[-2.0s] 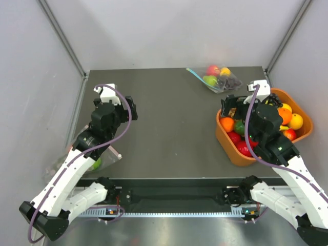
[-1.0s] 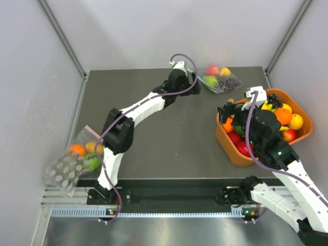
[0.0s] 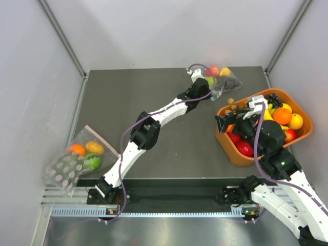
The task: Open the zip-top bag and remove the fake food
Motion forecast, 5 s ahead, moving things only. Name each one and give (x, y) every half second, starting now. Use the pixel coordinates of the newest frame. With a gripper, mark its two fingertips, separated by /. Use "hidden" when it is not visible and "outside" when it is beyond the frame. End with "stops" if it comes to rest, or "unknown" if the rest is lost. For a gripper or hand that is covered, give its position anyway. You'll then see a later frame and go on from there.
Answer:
clear zip-top bag with blue seal: (219, 81) (207, 90) (167, 101) (173, 123) (176, 129) (175, 127) (178, 128) (189, 125) (184, 138) (186, 139) (186, 142)
green fake pear: (210, 81) (199, 90) (164, 99) (169, 118) (173, 126) (174, 126) (176, 126) (185, 119) (180, 132) (180, 133) (181, 135)
red fake apple: (213, 71) (204, 80) hidden hidden hidden (174, 118) hidden (179, 118) (171, 136) (172, 134) (174, 134)
yellow fake lemon: (225, 72) (215, 82) hidden (180, 128) (181, 128) hidden hidden hidden (177, 148) hidden hidden
purple fake grapes: (229, 84) (218, 94) (167, 121) (178, 137) (183, 144) (183, 145) (188, 145) (200, 139) (194, 152) (196, 152) (197, 156)
robot's left gripper: (209, 91)/(210, 91) (195, 101)/(195, 101) (176, 93)/(176, 93) (168, 111)/(168, 111) (171, 116)/(171, 116) (174, 117)/(174, 117) (172, 121)/(181, 122) (154, 112)/(168, 117) (158, 120)/(159, 121) (159, 121)/(165, 126) (161, 123)/(166, 128)
robot's right gripper: (216, 114)/(236, 109) (214, 115)/(234, 110) (203, 118)/(220, 111) (195, 118)/(210, 107) (177, 137)/(188, 122) (171, 133)/(186, 121) (180, 125)/(180, 125) (192, 119)/(192, 119) (188, 128)/(188, 128) (186, 131)/(186, 131) (187, 133)/(187, 133)

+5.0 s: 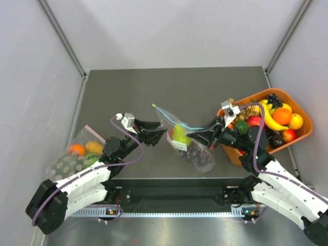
clear zip-top bag with blue seal: (187, 141) (185, 143) (184, 144) (168, 137) (172, 141) (172, 142) stops
green fake pear: (181, 135) (182, 138) (182, 141) (175, 142) (178, 148) (179, 149) stops
red fake apple: (174, 134) (174, 136) (174, 137) (163, 133) (169, 136) (171, 138) stops
purple fake grapes: (197, 156) (196, 158) (194, 159) (159, 145) (160, 150) stops
robot's left gripper: (161, 123)/(166, 128) (170, 129)/(172, 134) (170, 132)/(170, 132) (162, 133)/(162, 133) (162, 136)/(162, 136) (164, 138)/(164, 138) (165, 140)/(165, 140) (165, 140)/(165, 140) (164, 139)/(164, 139) (164, 139)/(164, 139) (157, 130)/(165, 139)
robot's right gripper: (187, 133)/(187, 133) (186, 137)/(186, 137) (187, 137)/(187, 136) (186, 141)/(193, 134) (190, 129)/(196, 121) (167, 130)/(171, 122) (161, 128)/(165, 120) (159, 125)/(159, 124) (160, 125)/(161, 122) (160, 124)/(160, 124) (163, 125)/(163, 125)

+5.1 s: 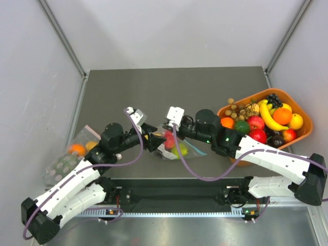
clear zip-top bag with blue seal: (173, 144) (171, 145) (170, 145) (169, 145) (167, 142) (165, 137) (162, 133) (162, 134) (163, 136) (165, 137) (166, 138)
green fake pear: (179, 151) (179, 152) (180, 151) (180, 150) (179, 148) (176, 146) (173, 143) (173, 144) (175, 145) (176, 146) (175, 148)
red fake apple: (171, 140) (170, 141) (170, 141) (170, 141) (169, 139) (165, 135) (161, 131) (161, 132) (163, 134) (164, 135) (164, 136)
yellow fake lemon: (155, 137) (148, 142) (148, 143) (147, 144) (147, 142) (147, 138) (147, 134) (147, 135) (149, 136) (150, 137) (151, 135)
purple fake grapes: (161, 152) (160, 153) (161, 153) (161, 153) (161, 151) (158, 148) (156, 145) (156, 146) (158, 148) stops
robot's left gripper: (158, 129)/(166, 138) (167, 130)/(168, 130) (168, 130)/(168, 130) (169, 131)/(169, 131) (168, 127)/(168, 127) (160, 119)/(160, 119) (152, 113)/(152, 113) (150, 113)/(150, 113) (157, 119)/(157, 119) (159, 121)/(159, 121) (160, 122)/(160, 122)
robot's right gripper: (163, 125)/(163, 125) (164, 127)/(165, 127) (167, 129)/(167, 129) (170, 131)/(170, 130) (173, 131)/(174, 131) (181, 135)/(181, 134) (189, 143)/(189, 142) (189, 148)/(192, 144) (179, 137)/(189, 125) (177, 130)/(187, 119) (174, 136)/(181, 127)

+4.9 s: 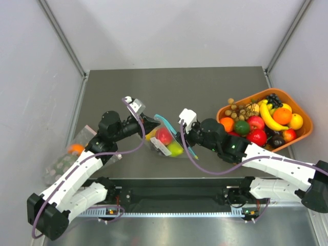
clear zip-top bag with blue seal: (166, 138) (165, 138) (162, 137) (163, 135) (166, 130) (166, 128) (165, 127) (165, 129) (168, 131) (171, 135) (172, 136)
green fake pear: (175, 148) (175, 148) (174, 146) (175, 143) (178, 136) (176, 135) (173, 138) (170, 143) (172, 142) (174, 148) (174, 149)
red fake apple: (164, 136) (166, 136) (161, 135) (161, 133) (163, 128) (163, 124) (164, 123) (165, 123) (168, 124) (171, 126) (171, 127)
yellow fake lemon: (151, 135) (150, 135) (146, 137) (147, 138) (150, 136) (151, 136) hidden hidden (156, 125) (159, 125) hidden
purple fake grapes: (158, 149) (158, 149) (158, 149) (160, 148) (163, 143) (163, 143) (160, 140) hidden hidden hidden hidden
robot's left gripper: (160, 122)/(160, 122) (155, 113)/(162, 118) (150, 113)/(156, 115) (149, 120)/(157, 122) (155, 121)/(160, 123) (161, 124)/(168, 126) (156, 124)/(165, 125) (160, 125)/(160, 125) (158, 129)/(158, 129) (164, 134)/(164, 134) (167, 133)/(167, 133)
robot's right gripper: (174, 136)/(182, 126) (175, 132)/(175, 132) (173, 124)/(173, 124) (172, 117)/(172, 117) (171, 106)/(171, 106) (169, 105)/(169, 105) (169, 109)/(169, 109) (175, 116)/(175, 116) (193, 116)/(193, 116) (189, 123)/(198, 119) (173, 133)/(180, 126)

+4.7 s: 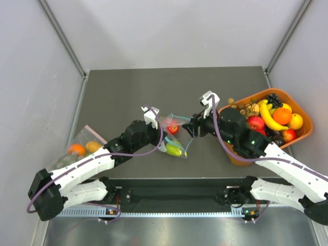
clear zip-top bag with blue seal: (173, 136) (172, 137) (170, 138) (169, 141) (167, 143) (166, 146) (171, 148) (175, 148) (176, 150) stops
green fake pear: (174, 148) (174, 149) (173, 151) (174, 154) (173, 157) (173, 158) (184, 153) (188, 146) (185, 136) (183, 124) (241, 106)
red fake apple: (172, 127) (170, 127) (168, 128) (166, 130) (165, 134) (164, 140) (174, 141) stops
yellow fake lemon: hidden (158, 126) (157, 126) (157, 129) (157, 129) (158, 129) (159, 135) (162, 139) hidden hidden hidden
purple fake grapes: hidden hidden hidden hidden hidden hidden (165, 156) (169, 158) (170, 159) stops
robot's left gripper: (167, 133)/(167, 133) (167, 134)/(167, 134) (165, 141)/(165, 141) (167, 147)/(167, 147) (167, 150)/(167, 150) (166, 153)/(166, 153) (171, 146)/(171, 146) (168, 147)/(168, 147) (171, 148)/(171, 148) stops
robot's right gripper: (183, 125)/(192, 117) (170, 138)/(176, 133) (174, 144)/(181, 139) (168, 151)/(176, 146) (166, 155)/(177, 149) (164, 164)/(175, 157) (175, 153)/(188, 147) (180, 145)/(194, 140) (181, 140)/(193, 135) (175, 127)/(188, 122) (233, 97)/(249, 98)

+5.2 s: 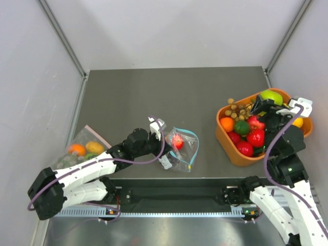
clear zip-top bag with blue seal: (178, 149) (177, 147) (177, 148) (177, 148) (177, 147) (175, 147) (174, 147) (173, 147) (172, 147) (171, 147) (168, 147)
green fake pear: (271, 97) (272, 104) (259, 103) (253, 101) stops
red fake apple: (176, 141) (174, 140) (174, 141) (174, 141) (174, 141) (173, 140) (172, 138) (171, 140) (170, 140) (168, 139) (164, 139)
robot's left gripper: (172, 148)/(172, 148) (170, 144)/(170, 144) (170, 146)/(170, 146) (169, 146)/(169, 146) (169, 145)/(169, 145) (167, 144)/(167, 144) (167, 144)/(167, 144) (164, 144)/(164, 144) (162, 145)/(162, 145) (164, 147)/(164, 147) (164, 151)/(164, 151)
robot's right gripper: (260, 95)/(278, 101) (272, 99)/(287, 106) (260, 99)/(277, 107) (263, 96)/(283, 103) (226, 92)/(244, 89) (170, 126)/(182, 116) (166, 148)/(173, 140) (167, 148)/(177, 141) (166, 144)/(178, 136) (161, 140)/(174, 133) (155, 141)/(164, 135)

